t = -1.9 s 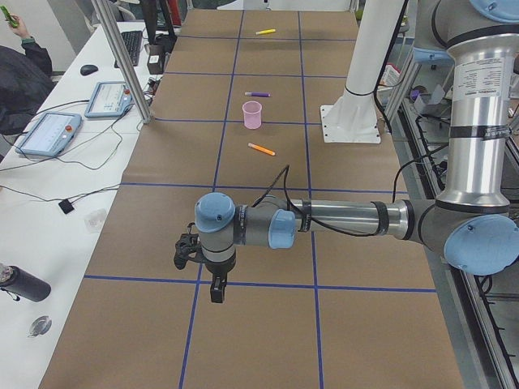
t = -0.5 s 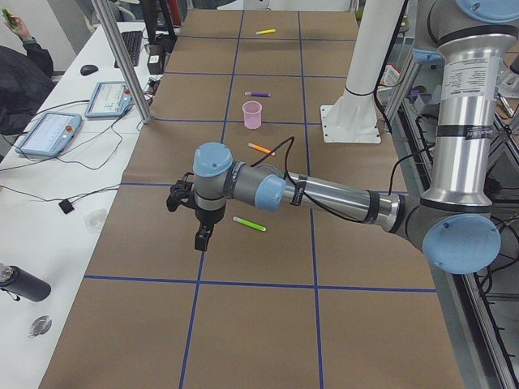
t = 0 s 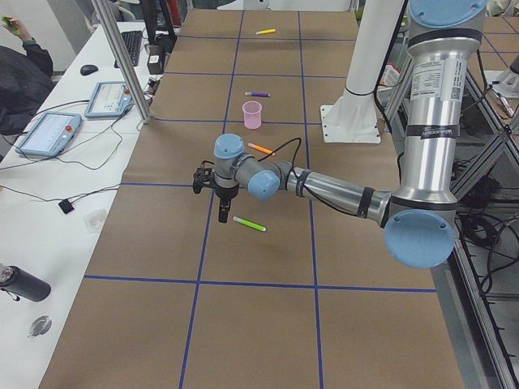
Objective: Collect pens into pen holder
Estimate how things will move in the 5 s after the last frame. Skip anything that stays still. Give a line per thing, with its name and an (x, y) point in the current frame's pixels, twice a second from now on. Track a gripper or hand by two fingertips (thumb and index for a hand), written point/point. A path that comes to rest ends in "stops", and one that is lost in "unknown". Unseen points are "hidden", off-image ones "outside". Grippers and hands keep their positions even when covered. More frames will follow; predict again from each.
green pen: (249, 224) (249, 224) (249, 224) (249, 224) (249, 224) (249, 224) (250, 222) (252, 206) (240, 152) (232, 115) (231, 102)
human hand on the right: (9, 27)/(11, 19) (9, 27)/(11, 20) (9, 28)/(11, 21) (9, 28)/(11, 21) (9, 29)/(10, 22) (8, 33)/(7, 27) (9, 38)/(6, 33) (17, 43)/(14, 38) stops
robot's left gripper: (224, 222)/(228, 202) (233, 230)/(238, 212) (232, 233)/(238, 215) (236, 231)/(242, 214) (239, 230)/(243, 216) (241, 227)/(243, 219) (243, 223)/(244, 219) (246, 207)/(247, 203) (236, 157)/(237, 154) (223, 112)/(224, 108) (224, 102)/(225, 98)
robot's right gripper: (262, 3)/outside (262, 4)/outside (262, 4)/outside (262, 4)/outside (262, 4)/outside (262, 4)/outside (261, 4)/outside (261, 4)/outside (262, 8)/(261, 3) (262, 22)/(259, 16) (264, 30)/(260, 25)

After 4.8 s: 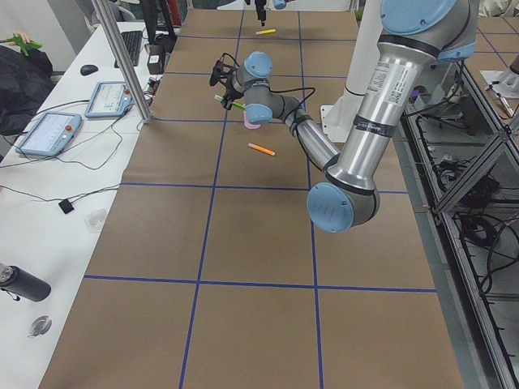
green pen: (230, 102) (231, 102) (231, 102) (231, 102) (232, 98) (233, 92) (235, 88) (240, 89) (242, 95) (244, 101) (246, 105)
yellow pen: (265, 32) (265, 32) (265, 32) (265, 32) (264, 32) (263, 32) (261, 31) (255, 28) (250, 25) (247, 23) (243, 20)
human hand on the right: (19, 40)/(16, 34) (17, 40)/(14, 34) (15, 39)/(12, 33) (13, 37)/(11, 31) (13, 36)/(11, 30) (14, 35)/(11, 30) (14, 34)/(12, 28) (15, 31)/(13, 24) (14, 29)/(11, 21) (11, 28)/(8, 20) (10, 28)/(7, 21)
robot's left gripper: (223, 104)/(224, 100) (224, 102)/(225, 98) (224, 103)/(225, 99) (224, 103)/(225, 100) (224, 103)/(225, 100) (224, 102)/(225, 99) (230, 84)/(231, 80) (238, 84)/(239, 81) (235, 93)/(237, 90) (238, 98)/(240, 95) (240, 102)/(242, 99)
robot's right gripper: (263, 27)/(260, 22) (263, 33)/(259, 27) (263, 35)/(258, 29) (263, 36)/(259, 31) (262, 36)/(260, 33) (262, 35)/(261, 34) (258, 35)/(257, 34) (250, 30)/(249, 29) (246, 29)/(245, 28) (244, 26)/(243, 26) (242, 25)/(241, 24)

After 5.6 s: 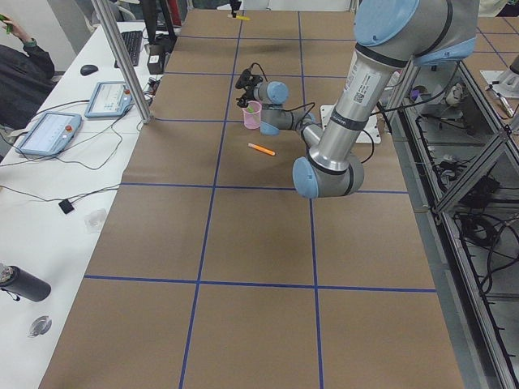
yellow pen: (238, 17) (233, 23) (228, 30) (232, 48) (238, 66) (242, 76) (244, 84) (243, 89) stops
human hand on the right: (8, 28)/(5, 21) (21, 38)/(20, 31) (33, 48)/(36, 42) (79, 42)/(84, 37) (122, 33)/(129, 29) (122, 33)/(129, 29) (122, 32)/(129, 29) (123, 31)/(129, 28) (127, 36)/(134, 34) (120, 38)/(126, 36) (113, 41)/(119, 37)
robot's left gripper: (238, 100)/(247, 84) (225, 113)/(232, 96) (223, 127)/(229, 109) (237, 136)/(243, 119) (248, 142)/(255, 127) (257, 143)/(265, 131) (258, 147)/(265, 135) (256, 148)/(264, 137) (257, 148)/(262, 141) (256, 150)/(261, 143) (257, 149)/(259, 146)
robot's right gripper: (234, 20)/(234, 19) (225, 16)/(224, 16) (222, 29)/(221, 29) (227, 52)/(226, 52) (234, 63)/(233, 63) (240, 74)/(239, 73) (241, 81)/(239, 81) (239, 87)/(237, 86) stops

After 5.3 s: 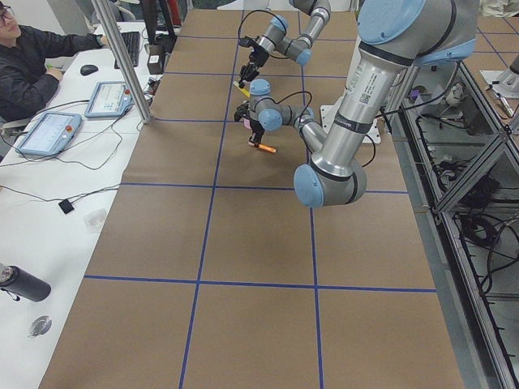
orange pen: (262, 147) (256, 139) (250, 131) (245, 114) (241, 100) (240, 100) (239, 100) (242, 107) (247, 111) (251, 115) hidden
yellow pen: (243, 90) hidden hidden hidden (252, 110) (252, 110) (252, 110) hidden hidden (252, 110) hidden
robot's left gripper: (257, 146)/(259, 144) (249, 134)/(250, 132) (245, 133)/(246, 130) (241, 120)/(242, 118) (234, 95)/(236, 93) (229, 91)/(230, 88) (236, 98)/(237, 95) (239, 103)/(241, 100) (240, 105)/(242, 101) (240, 102)/(247, 87) (232, 101)/(240, 83)
robot's right gripper: (240, 88)/(238, 87) (240, 90)/(239, 90) (243, 98)/(242, 97) (249, 98)/(243, 94) (249, 81)/(247, 75) (249, 79)/(251, 71) (249, 83)/(252, 74) (250, 84)/(252, 75) (250, 84)/(252, 75) (250, 84)/(252, 75) (251, 90)/(254, 80)

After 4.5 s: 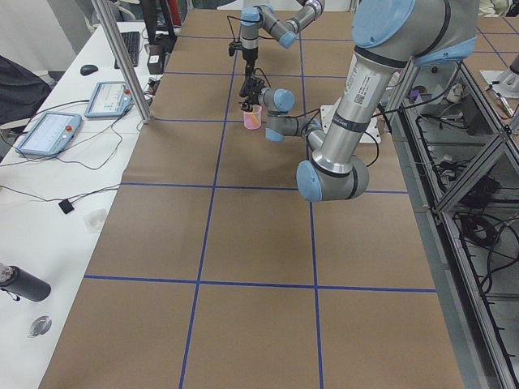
purple pen: hidden hidden (257, 94) (257, 94) (257, 94) (257, 94) (246, 82) (234, 70) (237, 78) (243, 89) (248, 100)
robot's left gripper: (240, 102)/(247, 86) (232, 101)/(239, 83) (224, 109)/(231, 90) (223, 112)/(230, 93) (222, 113)/(229, 94) (222, 114)/(229, 94) (217, 123)/(225, 104) (213, 149)/(223, 131) (206, 180)/(216, 163) (202, 194)/(213, 177) (202, 199)/(213, 182)
robot's right gripper: (250, 84)/(252, 75) (251, 90)/(254, 80) (252, 95)/(254, 85) (253, 98)/(254, 90) (254, 98)/(255, 93) (254, 96)/(255, 94) (245, 83)/(245, 81) (230, 69)/(230, 69) (235, 79)/(234, 78) (243, 92)/(242, 91) (244, 97)/(243, 96)

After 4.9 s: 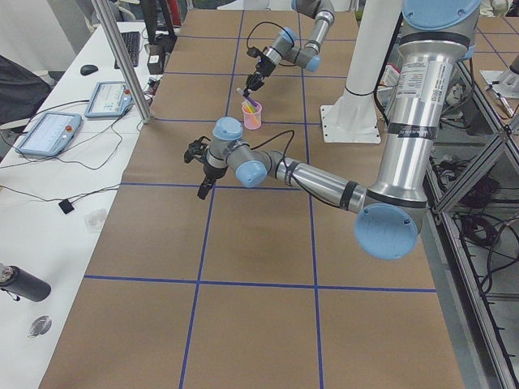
purple pen: (247, 98) (249, 112) stops
robot's left gripper: (202, 198)/(213, 181) (202, 200)/(212, 183) (189, 212)/(199, 193) (178, 243)/(185, 219) (182, 267)/(189, 242) (209, 280)/(217, 252) (226, 274)/(231, 246) (228, 275)/(232, 247) (228, 277)/(233, 249) (230, 281)/(235, 252) (233, 286)/(237, 257)
robot's right gripper: (244, 96)/(243, 96) (247, 96)/(242, 93) (246, 82)/(243, 74) (233, 46)/(234, 37) (236, 22)/(236, 14) (248, 12)/(248, 5) (258, 9)/(259, 3) (261, 3)/outside stops

